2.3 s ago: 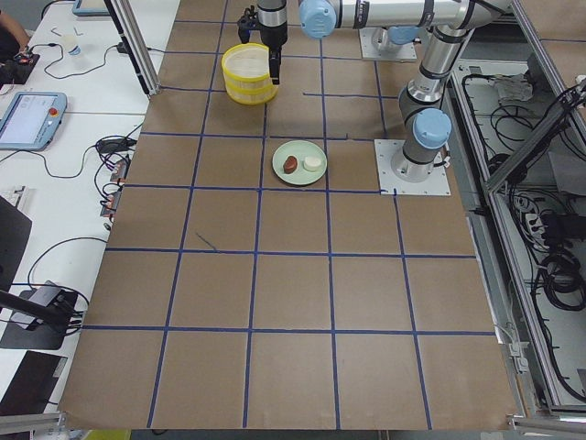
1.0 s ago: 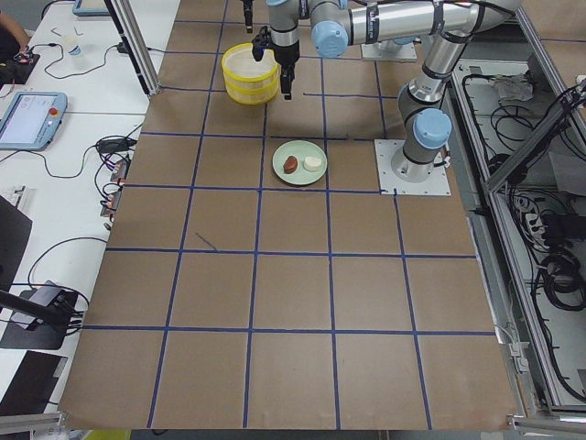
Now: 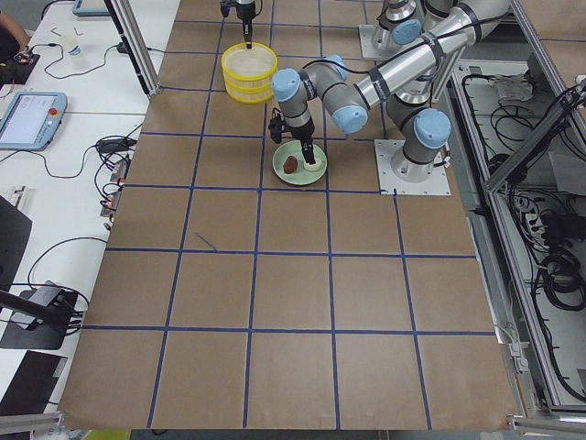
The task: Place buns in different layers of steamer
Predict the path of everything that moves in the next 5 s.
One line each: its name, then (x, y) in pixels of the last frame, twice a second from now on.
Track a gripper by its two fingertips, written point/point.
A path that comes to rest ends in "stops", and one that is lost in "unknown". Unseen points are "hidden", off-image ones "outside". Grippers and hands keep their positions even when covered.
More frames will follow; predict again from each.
yellow steamer tray with white liner: (250, 65) (247, 51) (247, 24) (249, 8) (253, 7) stops
white bun: (312, 163) (312, 163) (312, 163) (312, 163) (312, 163) (310, 161) (305, 157) (297, 145) (278, 102) (263, 72) (256, 70)
robot's left gripper: (313, 165)/(310, 145) (311, 171)/(307, 152) (314, 170)/(308, 152) (317, 170)/(310, 152) (317, 170)/(312, 154) (316, 166)/(312, 155) (310, 160)/(310, 159) (302, 147)/(301, 146) (283, 111)/(283, 110) (261, 68)/(261, 66) (256, 62)/(256, 61)
robot's right gripper: (250, 51)/(250, 50) (250, 46)/(251, 45) (247, 14)/(247, 13) outside outside stops

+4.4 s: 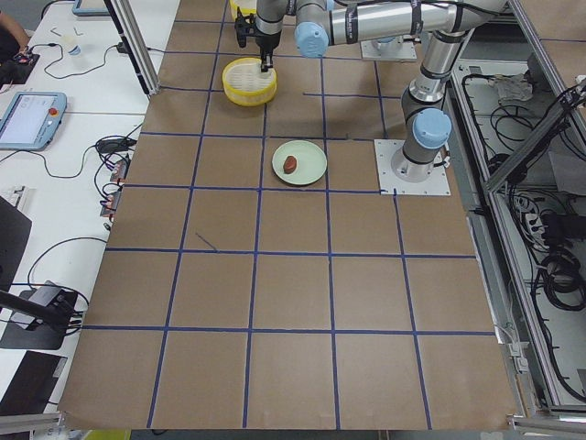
yellow steamer tray with white liner: (256, 7) (256, 7) (256, 7) (255, 6) (253, 4) (251, 22) (250, 50) (249, 65) stops
white bun: (265, 72) (258, 71) (252, 69) (248, 73) (247, 81) hidden hidden hidden hidden hidden hidden
robot's left gripper: (266, 76)/(266, 75) (255, 60)/(255, 59) (254, 67)/(254, 66) (250, 73)/(250, 67) (251, 74)/(248, 57) (248, 90)/(249, 72) (269, 139)/(272, 121) (292, 160)/(293, 142) (301, 165)/(301, 147) (299, 166)/(299, 148) (292, 168)/(292, 151)
robot's right gripper: outside outside outside outside outside (252, 10)/(253, 9) (257, 42)/(257, 41) (257, 51)/(257, 50) stops

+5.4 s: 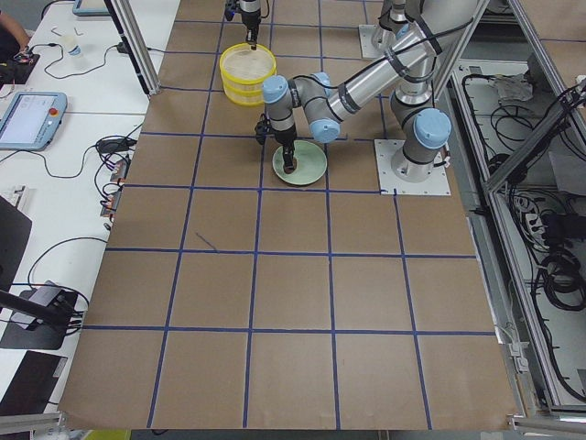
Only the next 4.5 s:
brown bun: (290, 164) (286, 157) (281, 150) (270, 129) (246, 77) (233, 55) (231, 60) (229, 64) stops
robot's left gripper: (293, 170)/(293, 152) (295, 168)/(295, 158) (289, 160)/(289, 158) (271, 129)/(271, 127) (250, 82)/(250, 80) (236, 59)/(236, 57) (239, 55)/(239, 53) (243, 61)/(244, 45) (253, 74)/(255, 56) (280, 88)/(280, 68)
robot's right gripper: (254, 52)/(255, 50) (255, 55)/(257, 48) (252, 30)/(257, 17) outside outside outside stops

